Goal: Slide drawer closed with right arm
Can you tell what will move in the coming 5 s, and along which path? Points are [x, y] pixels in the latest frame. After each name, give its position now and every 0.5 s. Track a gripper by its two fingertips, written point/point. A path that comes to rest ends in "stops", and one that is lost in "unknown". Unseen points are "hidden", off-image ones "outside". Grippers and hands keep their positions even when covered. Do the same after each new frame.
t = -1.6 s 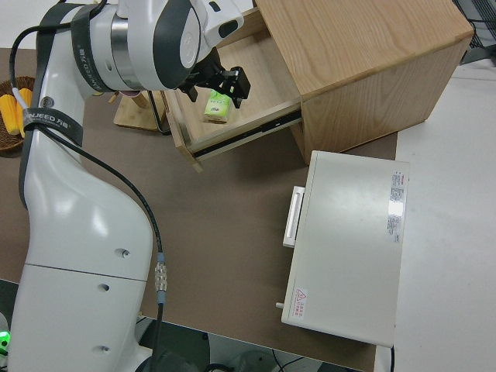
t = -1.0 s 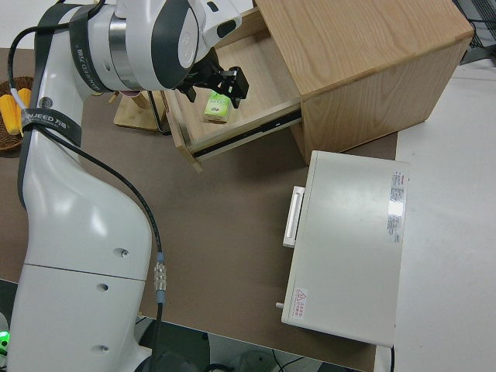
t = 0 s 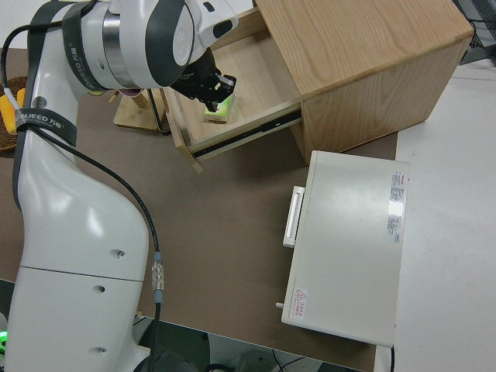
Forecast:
wooden drawer with black handle: [220, 88] [220, 88] [220, 88] [220, 88] [220, 88] [220, 88] [220, 88] [225, 86] [236, 82] [248, 77] [272, 68]
green tissue pack: [219, 105] [219, 105] [219, 105] [219, 105] [219, 105] [219, 105] [219, 105] [224, 103] [235, 98] [247, 93] [270, 84]
black robot gripper: [211, 110]/[215, 111] [191, 108]/[195, 109] [167, 109]/[171, 109] [136, 115]/[141, 113] [117, 120]/[121, 117] [127, 121]/[131, 118] [136, 122]/[141, 119] [149, 121]/[154, 118] [164, 117]/[169, 114] [179, 113]/[185, 110] [203, 105]/[208, 102]

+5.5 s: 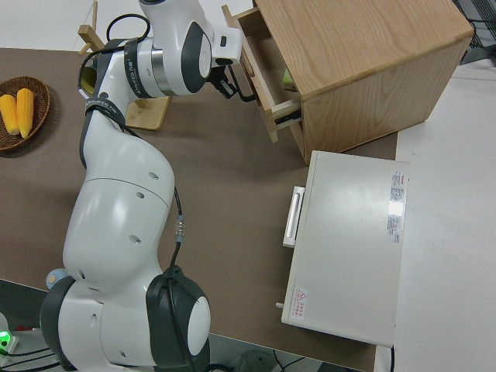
wooden drawer with black handle: [297, 58] [311, 52] [325, 46] stops
black robot gripper: [229, 98]/[234, 94] [243, 93]/[249, 90] [258, 89]/[263, 85] [259, 87]/[264, 84] [260, 86]/[265, 83] [237, 93]/[242, 90] [212, 101]/[215, 98] [206, 104]/[210, 103] [201, 108]/[205, 108] [195, 112]/[201, 112] [181, 111]/[211, 110]

